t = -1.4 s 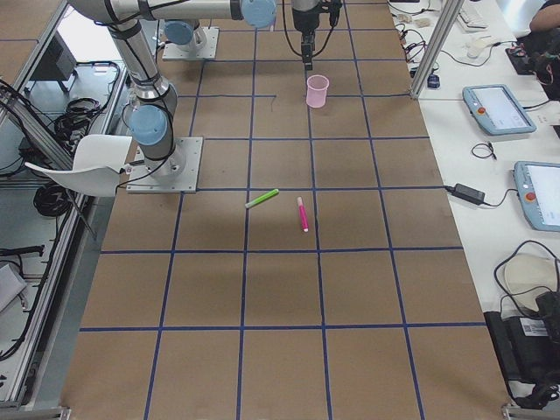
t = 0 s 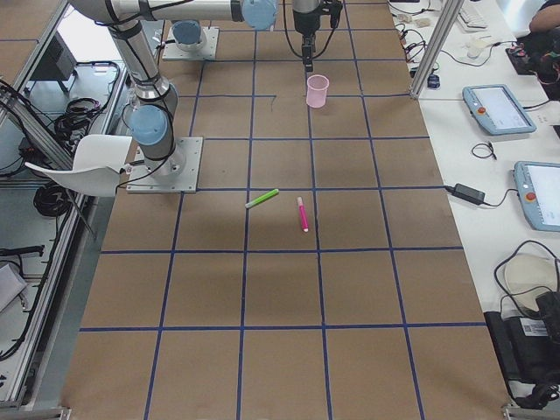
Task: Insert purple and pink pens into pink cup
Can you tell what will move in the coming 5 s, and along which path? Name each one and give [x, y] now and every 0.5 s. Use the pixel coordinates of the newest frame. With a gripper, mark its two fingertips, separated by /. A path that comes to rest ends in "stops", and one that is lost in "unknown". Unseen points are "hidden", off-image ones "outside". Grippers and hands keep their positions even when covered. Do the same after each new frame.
robot's left gripper: outside outside outside outside outside [267, 4]/[282, 7] [266, 9]/[280, 12] [266, 13]/[278, 16] [268, 15]/[279, 17] [271, 17]/[278, 18] [273, 17]/[276, 17]
robot's right gripper: [312, 53]/[310, 71] [311, 76]/[314, 94] [301, 118]/[313, 139] [294, 175]/[315, 193] [300, 207]/[325, 217] [301, 225]/[326, 227] [296, 225]/[321, 222] [293, 223]/[315, 220] [294, 223]/[312, 220] [296, 224]/[312, 221] [298, 225]/[310, 222]

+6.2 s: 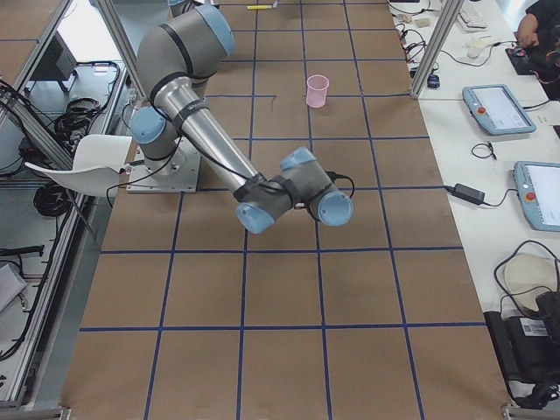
pink pen: hidden [326, 123] [324, 108] [321, 91] [319, 79] [318, 84] [317, 89] stops
robot's left gripper: outside outside outside outside outside outside outside outside outside [316, 5]/[320, 6] [321, 24]/[325, 25]
robot's right gripper: [309, 198]/[314, 198] [321, 129]/[327, 130] [326, 84]/[331, 85] [320, 74]/[324, 75] [316, 75]/[320, 76] [314, 80]/[318, 81] [310, 80]/[320, 81] [311, 71]/[333, 76] [314, 66]/[332, 77] [312, 55]/[315, 71] [310, 53]/[310, 69]

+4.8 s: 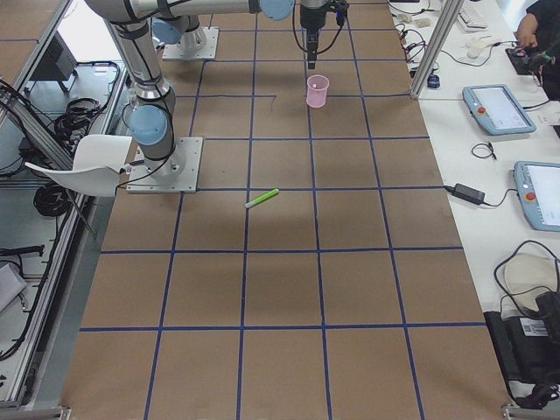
purple pen: hidden hidden [319, 56] [319, 58] [318, 63] [318, 67] [318, 73] [318, 80] [318, 86] stops
robot's left gripper: [320, 17]/[324, 18] [321, 32]/[324, 33] [321, 39]/[325, 40] [321, 45]/[325, 46] [319, 51]/[323, 52] [318, 57]/[321, 58] [314, 61]/[317, 62] [316, 60]/[319, 61] [313, 57]/[325, 60] [314, 40]/[329, 46] [315, 11]/[326, 19]

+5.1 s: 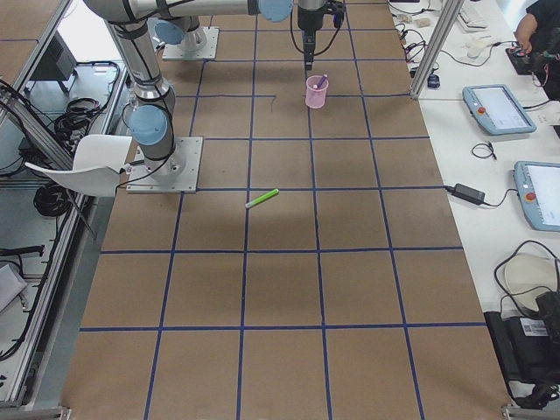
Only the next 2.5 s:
robot's left gripper: [315, 7]/[325, 15] outside outside outside outside outside

